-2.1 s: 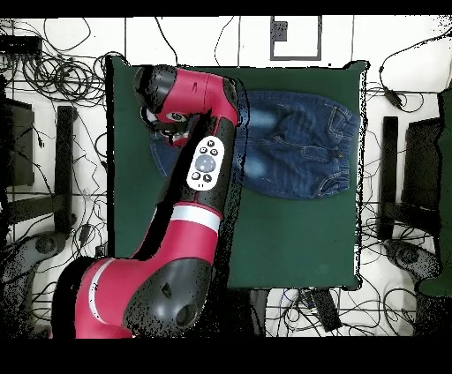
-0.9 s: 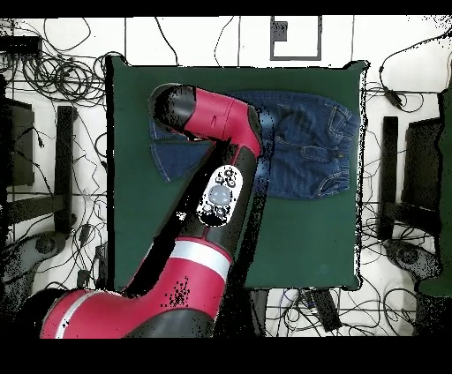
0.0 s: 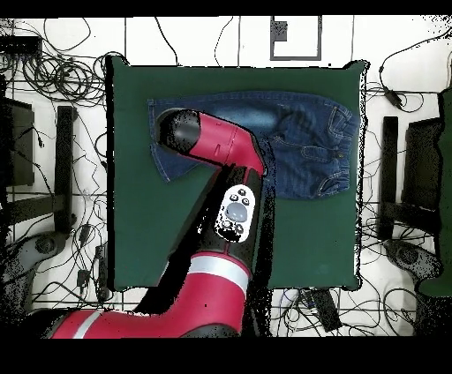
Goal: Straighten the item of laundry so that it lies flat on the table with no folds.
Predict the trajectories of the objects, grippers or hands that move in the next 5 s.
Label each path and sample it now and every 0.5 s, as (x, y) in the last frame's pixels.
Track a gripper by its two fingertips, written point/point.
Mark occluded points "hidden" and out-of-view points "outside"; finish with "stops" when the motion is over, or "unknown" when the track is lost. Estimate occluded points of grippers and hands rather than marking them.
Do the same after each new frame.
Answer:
gripper: (200, 124)/(202, 139) (195, 135)/(196, 149) (201, 148)/(202, 162) (198, 149)/(200, 163) (188, 145)/(192, 158) (181, 148)/(186, 162) (182, 152)/(186, 165) (180, 158)/(184, 171) stops

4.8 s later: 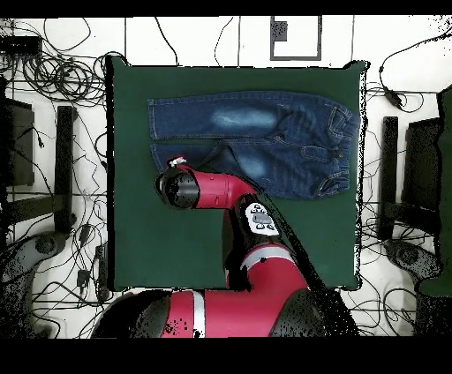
gripper: (181, 161)/(186, 173) (182, 164)/(186, 172) (185, 169)/(185, 169) (186, 168)/(186, 168) (184, 171)/(184, 171) (185, 172)/(185, 172) (185, 171)/(185, 171) (187, 172)/(187, 172) (192, 184)/(192, 184) (208, 195)/(208, 195) (219, 200)/(219, 200)

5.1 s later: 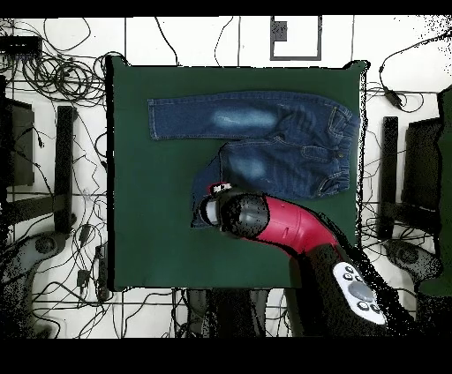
gripper: (220, 200)/(220, 200) (226, 198)/(226, 198) (236, 207)/(236, 207) (251, 221)/(251, 221) (256, 213)/(256, 213) (249, 203)/(249, 203) (238, 200)/(238, 200) (243, 191)/(243, 191) (249, 181)/(249, 181) (232, 185)/(232, 185) (204, 186)/(204, 186)

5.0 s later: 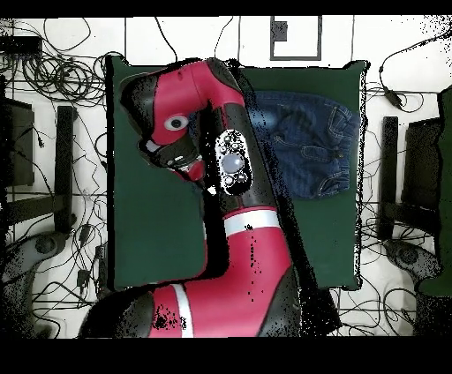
gripper: (205, 186)/(205, 186) (207, 184)/(207, 184) (210, 183)/(210, 183) (212, 152)/(212, 152) (212, 155)/(214, 159) (211, 157)/(217, 169) (213, 157)/(219, 169) (220, 158)/(225, 171) (209, 158)/(212, 171) (212, 156)/(218, 169) (246, 162)/(256, 171)

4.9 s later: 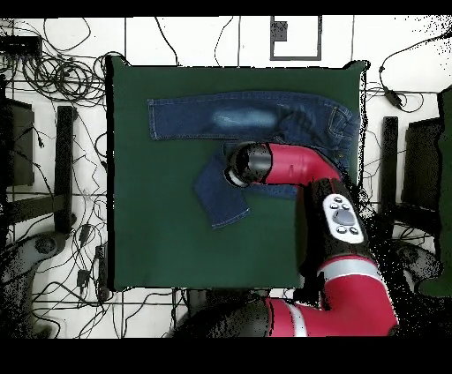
gripper: (244, 161)/(254, 170) (245, 159)/(256, 166) (235, 149)/(246, 157) (240, 145)/(249, 154) (223, 144)/(231, 152) (206, 162)/(215, 168) (218, 179)/(229, 183) (234, 180)/(245, 185) (236, 192)/(247, 196) (234, 200)/(244, 203) (230, 208)/(240, 211)

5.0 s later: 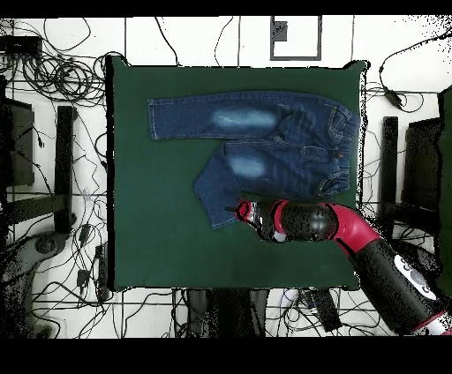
gripper: (230, 208)/(240, 211) (228, 218)/(237, 222) (223, 223)/(232, 225) (213, 219)/(223, 221) (215, 215)/(225, 217) (235, 213)/(243, 217) (237, 213)/(245, 217) (229, 213)/(237, 217) (229, 213)/(236, 217) (233, 217)/(240, 221) (235, 219)/(241, 223)

